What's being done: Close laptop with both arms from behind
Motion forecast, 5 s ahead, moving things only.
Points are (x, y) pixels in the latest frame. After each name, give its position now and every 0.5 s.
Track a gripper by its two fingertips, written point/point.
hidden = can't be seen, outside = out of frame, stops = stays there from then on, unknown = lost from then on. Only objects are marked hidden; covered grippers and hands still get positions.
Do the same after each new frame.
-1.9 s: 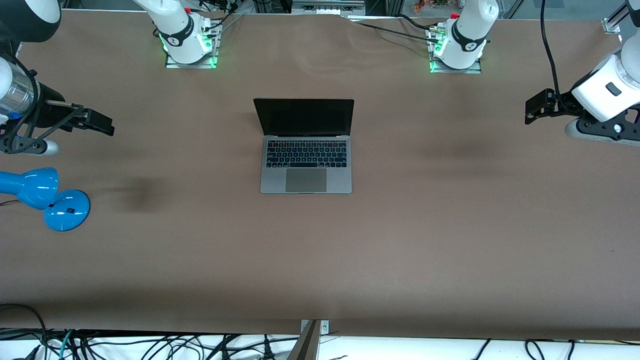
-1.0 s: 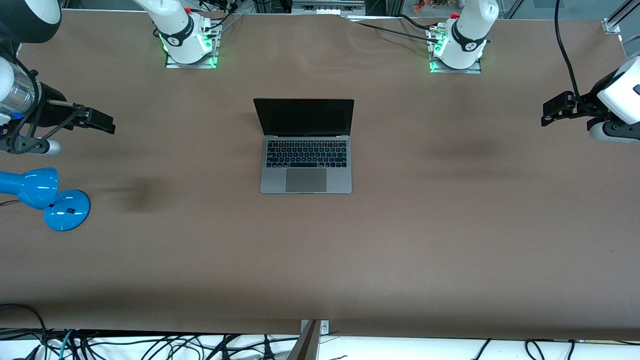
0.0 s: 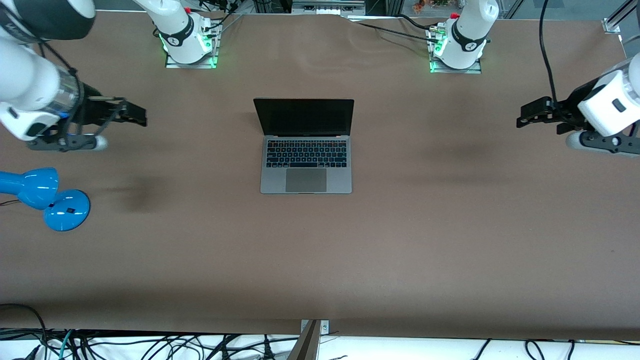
grey laptop: (305, 146) (305, 146) (305, 146) (305, 146) (305, 146) (305, 146) (305, 146) (305, 148) (305, 152) (305, 156) (306, 161)
robot's left gripper: (518, 123)/(555, 129) (483, 118)/(519, 122) (445, 118)/(480, 117) (400, 107)/(433, 104) (364, 101)/(395, 97) (346, 84)/(375, 80) (325, 73)/(353, 66) (326, 77)/(336, 73) (332, 85)/(332, 85) (337, 104)/(337, 104) (337, 122)/(337, 122)
robot's right gripper: (109, 123)/(146, 123) (163, 109)/(199, 110) (211, 94)/(245, 95) (238, 85)/(258, 85) (258, 77)/(260, 77) (259, 78)/(259, 78) (259, 81)/(260, 81) (265, 93)/(265, 93) (267, 100)/(267, 100) (270, 114)/(270, 114) (261, 128)/(261, 128)

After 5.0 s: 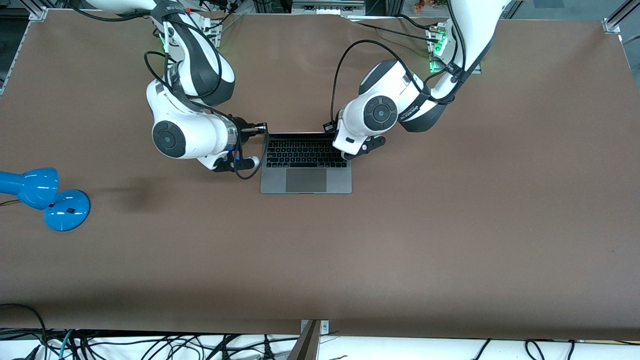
robot's left gripper: (336, 123)/(337, 123) (335, 131)/(336, 131) (339, 137)/(339, 137) (340, 144)/(340, 144) (340, 149)/(341, 149) (339, 154)/(339, 154) (339, 158)/(339, 158) (341, 162)/(341, 162) (337, 165)/(337, 165) stops
robot's right gripper: (261, 129)/(261, 129) (262, 136)/(262, 136) (263, 144)/(263, 144) (262, 153)/(262, 153) (262, 159)/(262, 159) (262, 167)/(262, 167) (263, 173)/(263, 173) (267, 176)/(267, 176) (264, 180)/(264, 180) (266, 185)/(266, 185) (266, 186)/(266, 186)

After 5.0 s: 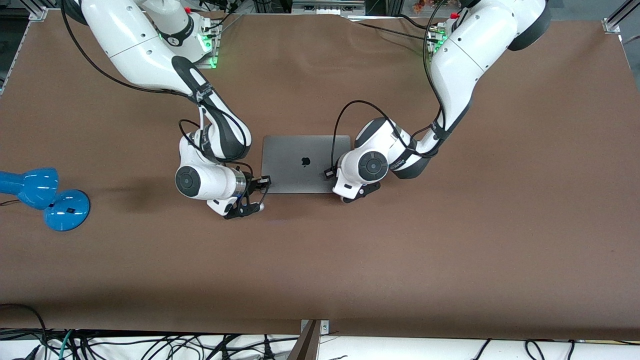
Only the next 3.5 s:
robot's left gripper: (337, 167)/(337, 167) (336, 168)/(337, 167) (342, 174)/(359, 167) (396, 163)/(427, 155) (474, 142)/(511, 137) (504, 139)/(542, 136) (512, 137)/(551, 135) (511, 137)/(550, 135)
robot's right gripper: (266, 186)/(266, 186) (261, 190)/(270, 187) (225, 188)/(252, 178) (157, 175)/(189, 167) (105, 147)/(141, 144) (82, 123)/(121, 124) stops

